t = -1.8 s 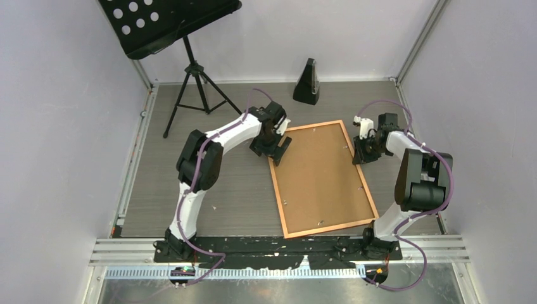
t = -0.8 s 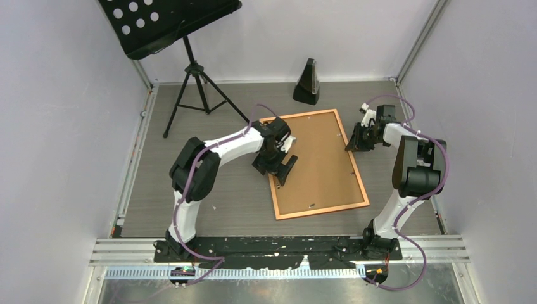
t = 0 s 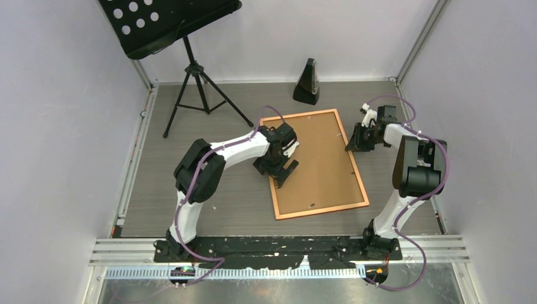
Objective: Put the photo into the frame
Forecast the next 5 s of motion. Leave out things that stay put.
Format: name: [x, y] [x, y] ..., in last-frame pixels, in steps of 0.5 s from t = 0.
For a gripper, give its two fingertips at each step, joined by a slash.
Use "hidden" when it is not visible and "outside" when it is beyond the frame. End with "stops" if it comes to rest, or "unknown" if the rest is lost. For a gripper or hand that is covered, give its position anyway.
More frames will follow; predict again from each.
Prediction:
wooden picture frame: [310, 160] [310, 160] [310, 160] [309, 160] [309, 160] [309, 159] [309, 158] [309, 158] [312, 159] [323, 167] [320, 172]
robot's left gripper: [264, 174]/[281, 186] [266, 175]/[280, 185] [267, 177]/[276, 184] [267, 177]/[275, 183] [262, 172]/[275, 183] [264, 173]/[274, 182] [267, 174]/[271, 177] [264, 172]/[277, 183] [263, 160]/[277, 173] [249, 142]/[267, 156] [243, 137]/[262, 151]
robot's right gripper: [346, 149]/[349, 150] [347, 149]/[349, 150] [347, 149]/[350, 150] [347, 149]/[350, 150] [347, 150]/[350, 150] [347, 150]/[350, 150] [348, 151]/[351, 152] [348, 151]/[351, 152] [350, 152]/[353, 151] [357, 149]/[360, 148] [348, 146]/[349, 144]

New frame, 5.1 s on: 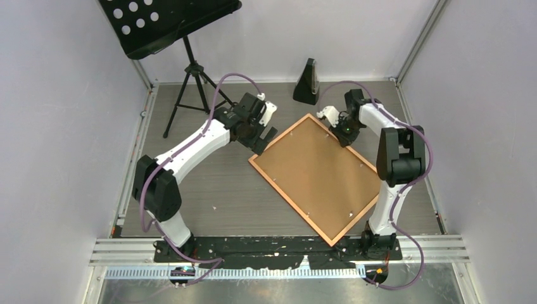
wooden picture frame: [319, 173] [315, 169] [311, 165] [307, 178] [303, 183] stops
robot's left gripper: [241, 136]/[261, 150] [230, 136]/[251, 147] [224, 137]/[246, 144] [230, 148]/[251, 153] [238, 160]/[258, 165] [240, 159]/[258, 164] [241, 158]/[250, 160] [248, 160]/[249, 160] stops
robot's right gripper: [343, 145]/[345, 143] [326, 138]/[327, 135] [320, 129]/[320, 126] [308, 144]/[308, 141] [302, 146]/[303, 143] [300, 147]/[301, 144] [299, 147]/[300, 144] [299, 147]/[300, 144] [302, 149]/[312, 134] [339, 175]/[353, 159] [353, 189]/[366, 178]

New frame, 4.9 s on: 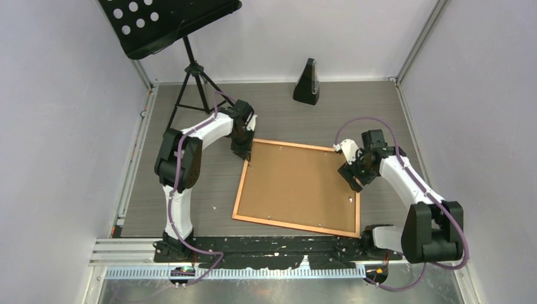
wooden picture frame: [300, 184] [300, 184] [297, 181] [294, 181] [290, 182] [286, 182] stops
robot's left gripper: [248, 159]/[248, 159] [247, 159]/[248, 159] [244, 161]/[244, 161] [241, 162]/[241, 162] [240, 163]/[241, 163] [230, 163]/[231, 162] stops
robot's right gripper: [353, 189]/[365, 176] [355, 189]/[362, 186] [353, 176]/[356, 175] [345, 154]/[353, 151] [350, 163]/[359, 158] [346, 170]/[355, 166] [336, 173]/[347, 169] [332, 184]/[342, 178] [334, 185]/[342, 179] stops

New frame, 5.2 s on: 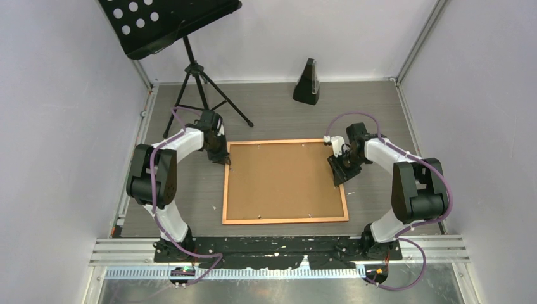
wooden picture frame: [284, 180] [284, 179] [284, 178] [285, 178] [285, 177] [285, 177] [285, 177] [286, 174] [291, 167] [294, 164] [294, 164]
robot's left gripper: [228, 163]/[228, 162] [228, 163]/[228, 162] [228, 163]/[229, 162] [228, 163]/[229, 162] [228, 163]/[229, 162] [229, 163]/[229, 162] [221, 163]/[239, 158] [222, 155]/[242, 150] [260, 156]/[279, 167] [286, 181]/[295, 198] [297, 194]/[301, 205]
robot's right gripper: [337, 184]/[343, 180] [338, 183]/[344, 179] [338, 181]/[347, 175] [338, 179]/[348, 174] [339, 176]/[348, 172] [338, 176]/[347, 172] [338, 172]/[344, 170] [338, 163]/[341, 163] [343, 153]/[347, 153] [342, 149]/[353, 150] [351, 146]/[363, 145]

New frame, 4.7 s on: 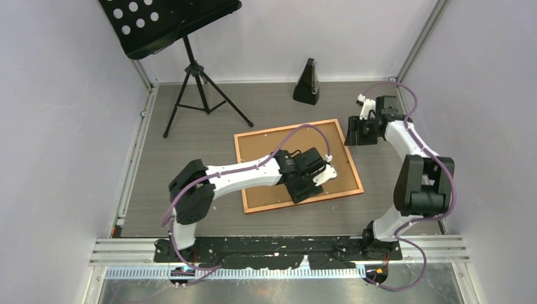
robot's left gripper: [295, 187]/[301, 200] [297, 200]/[300, 211] [297, 201]/[300, 210] [298, 203]/[298, 205] [298, 204]/[298, 204] [298, 205]/[298, 206] [299, 203]/[300, 203] [295, 202]/[295, 202] [303, 200]/[303, 200] [304, 200]/[304, 201] [304, 194]/[306, 205]
robot's right gripper: [346, 144]/[357, 144] [353, 148]/[365, 148] [353, 148]/[364, 148] [354, 150]/[365, 150] [357, 160]/[370, 154] [354, 192]/[364, 176] [352, 204]/[358, 184] [351, 202]/[356, 182] [353, 202]/[356, 183] [353, 191]/[356, 180] [353, 190]/[356, 179]

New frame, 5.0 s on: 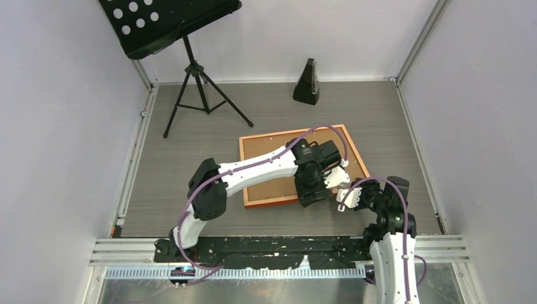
wooden picture frame: [300, 165] [300, 162] [300, 155] [306, 146] [314, 136] [322, 126] [325, 122] [328, 118] [330, 114] [330, 123] [330, 132]
robot's left gripper: [304, 192]/[307, 206] [292, 168]/[297, 190] [281, 139]/[288, 165] [272, 117]/[282, 143] [263, 97]/[277, 125] [266, 102]/[279, 131] [268, 104]/[281, 132] [270, 108]/[282, 136] [271, 110]/[283, 138] [283, 101]/[293, 129] [275, 80]/[286, 110]
robot's right gripper: [353, 189]/[356, 179] [354, 184]/[357, 174] [356, 174]/[359, 164] [357, 164]/[360, 155] [358, 151]/[362, 145] [359, 142]/[364, 137] [357, 144]/[361, 140] [359, 137]/[364, 134] [366, 125]/[371, 121] [368, 133]/[372, 128] [369, 142]/[372, 137]

